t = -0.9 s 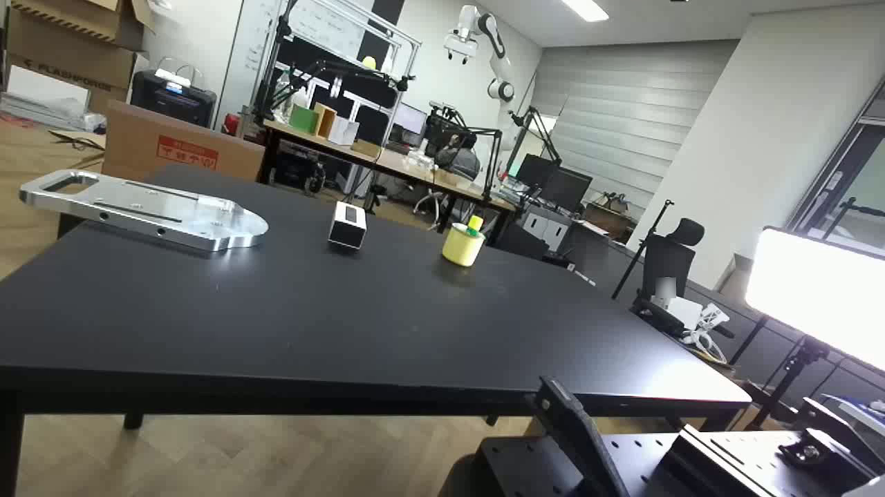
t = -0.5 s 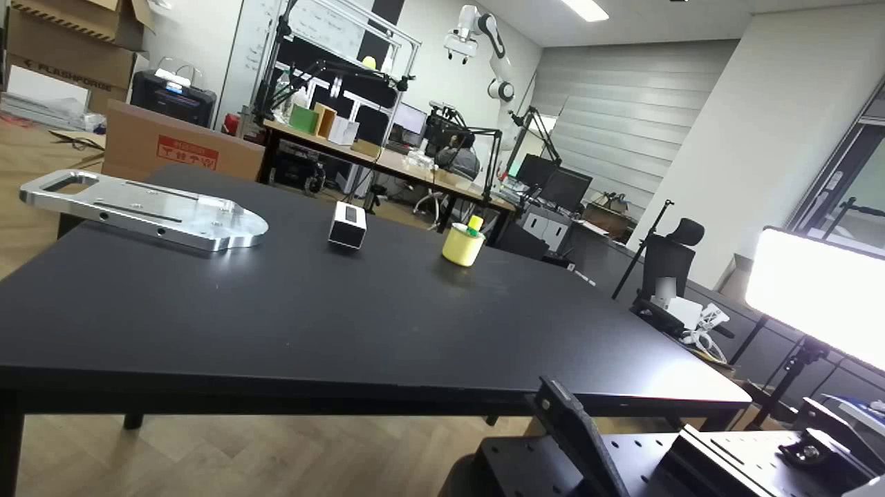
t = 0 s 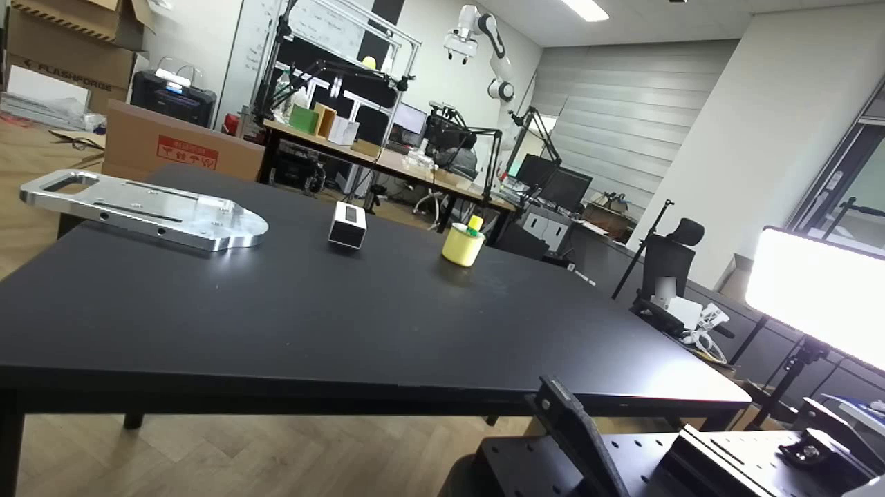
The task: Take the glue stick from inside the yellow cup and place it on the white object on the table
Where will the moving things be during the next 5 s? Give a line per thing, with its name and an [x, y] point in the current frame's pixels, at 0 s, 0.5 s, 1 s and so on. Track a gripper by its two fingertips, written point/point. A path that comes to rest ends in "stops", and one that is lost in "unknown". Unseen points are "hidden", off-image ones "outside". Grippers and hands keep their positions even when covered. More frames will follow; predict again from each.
gripper: outside [626, 72]/[605, 58] [589, 133]/[566, 123] [568, 167]/[545, 154] [566, 165]/[542, 152] [553, 165]/[530, 153] [526, 174]/[503, 163] [503, 197]/[480, 186] [495, 214]/[471, 204] [491, 221]/[469, 213] [481, 225]/[471, 222]

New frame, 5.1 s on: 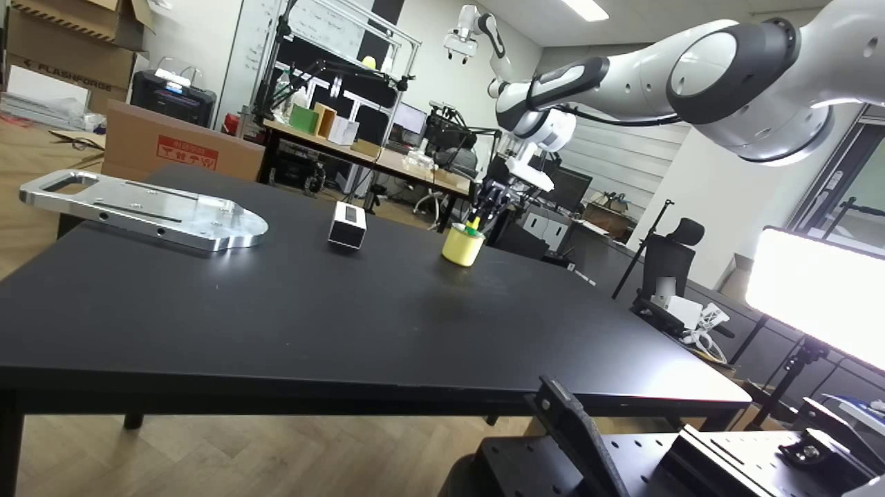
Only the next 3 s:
green and yellow glue stick: [466, 239] [468, 219] [456, 180] [410, 163] [366, 163] [362, 180] [361, 192]
gripper: [480, 225]/[471, 222] [483, 205]/[474, 202] [473, 163]/[464, 159] [422, 147]/[414, 144] [375, 144]/[366, 141] [377, 167]/[369, 165] [376, 177]/[369, 176]

